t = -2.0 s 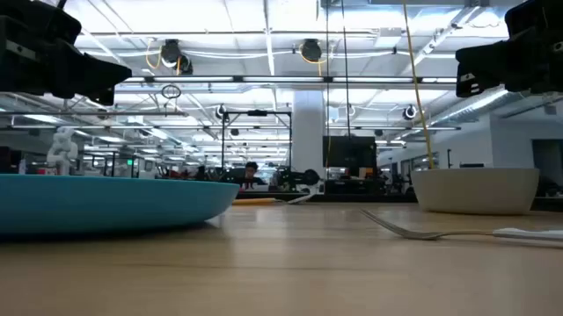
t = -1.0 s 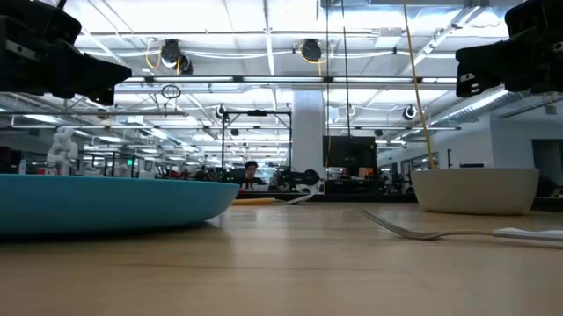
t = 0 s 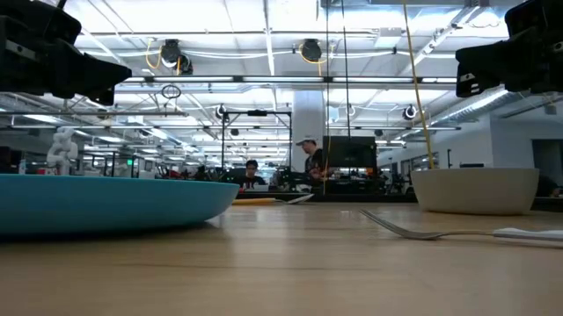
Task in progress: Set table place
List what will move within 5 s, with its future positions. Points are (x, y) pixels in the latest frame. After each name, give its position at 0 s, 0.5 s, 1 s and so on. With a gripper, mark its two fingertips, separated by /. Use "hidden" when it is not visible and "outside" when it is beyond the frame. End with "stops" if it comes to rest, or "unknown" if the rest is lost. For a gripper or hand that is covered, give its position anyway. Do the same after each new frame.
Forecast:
robot's left gripper: (129, 74)/(126, 72) (129, 74)/(127, 72) (134, 73)/(131, 72) (128, 69)/(127, 68) outside outside outside outside outside outside outside
robot's right gripper: (461, 55)/(461, 55) (461, 56)/(461, 56) (461, 56)/(461, 56) (461, 56)/(461, 56) (461, 55)/(461, 55) (461, 55)/(461, 55) (461, 55)/(461, 55) outside outside outside outside

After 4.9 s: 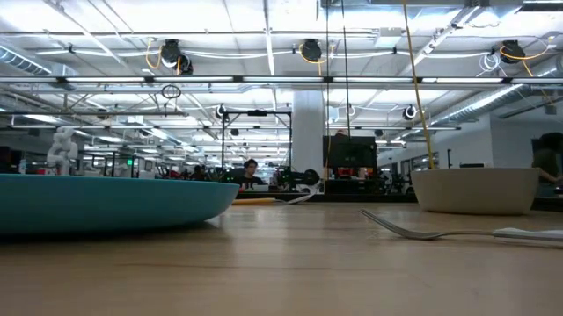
blue plate: (106, 205) (106, 205) (106, 205) (106, 205) (106, 205) (129, 164) (159, 113) (188, 62) (289, 96) (308, 165) (310, 180)
robot's left gripper: outside outside outside outside outside outside outside (96, 57)/(95, 57) (216, 107)/(216, 107) (232, 169)/(231, 169) (239, 189)/(236, 190)
robot's right gripper: outside outside outside outside outside outside outside (412, 9)/(412, 9) outside outside outside

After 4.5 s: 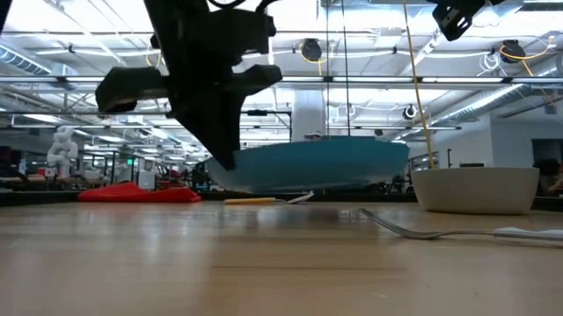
blue plate: (308, 165) (310, 180) (313, 195) (314, 201) stops
robot's left gripper: (232, 169)/(231, 169) (239, 189)/(236, 190) (253, 178)/(230, 191) (256, 90)/(246, 89) (238, 56)/(237, 52) (250, 51)/(251, 44) (253, 52)/(255, 46) (244, 72)/(245, 68) (241, 81)/(241, 79) (235, 87)/(236, 80) (211, 89)/(207, 81)
robot's right gripper: outside outside outside (418, 9)/(418, 9) (418, 7)/(414, 14) (441, 36)/(438, 41) (475, 32)/(472, 37) (523, 18)/(512, 29) (528, 43)/(506, 54) (514, 75)/(493, 81) (487, 80)/(471, 86)

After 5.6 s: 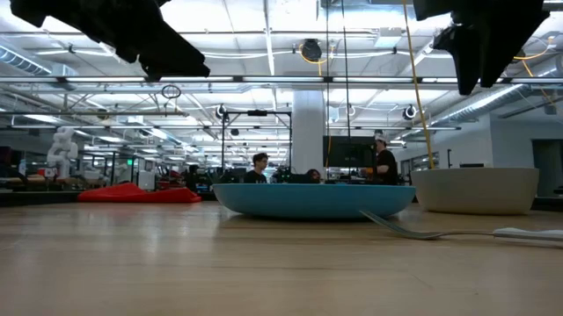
beige bowl: (475, 190) (475, 190) (475, 190) (475, 190) (471, 186) (458, 165) (433, 119) (397, 73) (357, 61) (334, 69) (319, 84)
robot's right gripper: (489, 83)/(471, 90) (515, 123)/(486, 125) (506, 156)/(485, 154) (499, 168)/(487, 166) (491, 167)/(491, 167) (486, 154)/(486, 154) (453, 83)/(453, 83) (427, 42)/(427, 42) (376, 32)/(376, 32) (349, 31)/(349, 31) (342, 70)/(342, 70)

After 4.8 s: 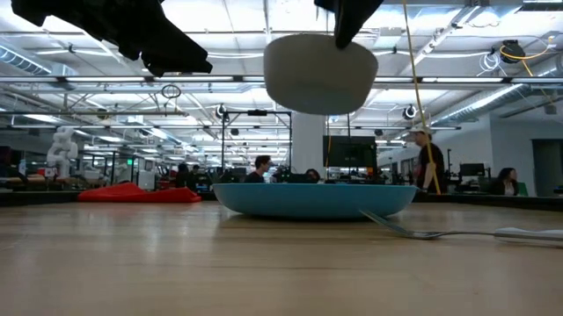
beige bowl: (320, 74) (317, 100) (314, 127) (311, 154) (309, 158) (308, 158) (292, 170) (289, 176) (292, 177) (291, 178) (297, 179)
robot's left gripper: (212, 68)/(207, 57) (212, 68)/(207, 57) (212, 68)/(207, 57) (212, 68)/(207, 57) (212, 68)/(207, 57) (212, 68)/(207, 57) (212, 68)/(207, 57) (212, 68)/(207, 58) (208, 110)/(207, 107) (223, 158)/(223, 158) (231, 168)/(231, 168)
robot's right gripper: (344, 50)/(344, 50) (335, 92)/(335, 92) (330, 115)/(330, 115) (330, 130)/(330, 130) (328, 134)/(328, 134) (328, 134)/(328, 134) (333, 134)/(329, 136) (281, 79)/(278, 88) (305, 77)/(304, 82) (383, 49)/(379, 55) (407, 49)/(403, 55)

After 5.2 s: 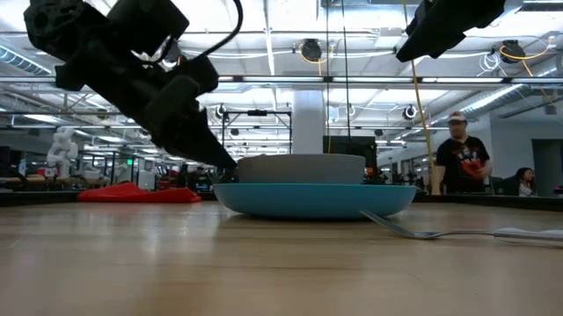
beige bowl: (302, 179) (314, 179) stops
robot's left gripper: (235, 170)/(235, 170) (248, 162)/(249, 162) (241, 139)/(241, 139) (228, 87)/(228, 87) stops
robot's right gripper: (406, 48)/(402, 54) (398, 48)/(394, 54) (381, 127)/(379, 130) (356, 167)/(356, 168) (359, 157)/(358, 159) (454, 55)/(449, 65) outside outside outside outside outside

